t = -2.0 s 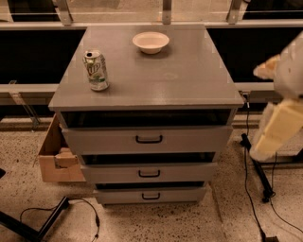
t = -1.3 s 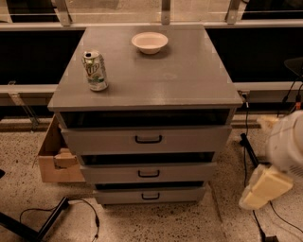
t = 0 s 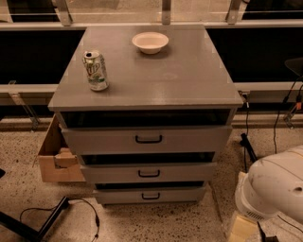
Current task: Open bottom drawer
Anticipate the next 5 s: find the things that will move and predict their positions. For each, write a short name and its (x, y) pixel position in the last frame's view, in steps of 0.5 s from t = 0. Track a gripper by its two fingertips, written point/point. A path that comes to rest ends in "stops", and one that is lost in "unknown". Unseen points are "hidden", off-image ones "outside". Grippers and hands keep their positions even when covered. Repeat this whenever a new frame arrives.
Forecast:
robot gripper with yellow fingers: (240, 174)/(232, 240) (221, 180)/(212, 238) (201, 187)/(193, 234) (186, 192)/(178, 232) (181, 193)/(173, 231) (176, 196)/(169, 231) (173, 199)/(168, 231) (171, 199)/(167, 229) (169, 196)/(163, 225) (167, 194)/(162, 221) (167, 194)/(163, 216)

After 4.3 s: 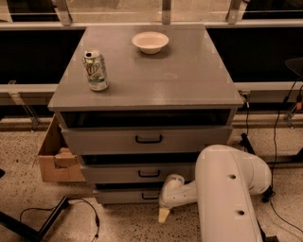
gray drawer with black handle: (150, 194) (150, 195) (150, 196) (150, 197) (150, 200) (150, 202) (150, 201) (150, 199) (150, 199) (150, 202) (150, 203)
robot gripper with yellow fingers: (167, 194)/(161, 222) (167, 194)/(163, 218) (167, 195)/(164, 214) (168, 196)/(165, 211) (168, 200)/(166, 212) (168, 202)/(166, 214) (168, 202)/(166, 218) (169, 199)/(165, 227) (170, 199)/(167, 230) (172, 205)/(169, 225) (172, 208)/(171, 223)

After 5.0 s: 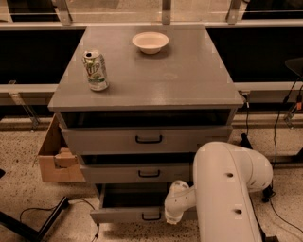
gray drawer with black handle: (150, 203) (150, 205) (150, 206) (150, 206) (150, 208) (151, 211) (151, 214) stops
robot gripper with yellow fingers: (172, 208)/(171, 223) (172, 210)/(170, 233) (173, 211)/(169, 240) (174, 212)/(169, 240) (176, 217)/(172, 240) (179, 224)/(176, 240) (182, 232)/(179, 240) (182, 231)/(179, 240) (181, 231)/(178, 240) (181, 231)/(178, 240) (183, 233)/(180, 240)

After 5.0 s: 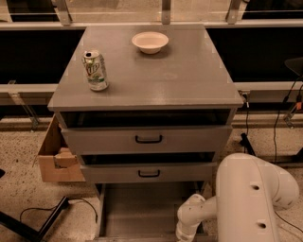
robot gripper with yellow fingers: (183, 233)/(180, 240) (185, 238)/(182, 240) (185, 240)/(183, 240) (185, 240)/(183, 240) (185, 240)/(183, 240) (185, 240)/(182, 240) outside outside outside (225, 235)/(222, 240) (232, 229)/(228, 240)

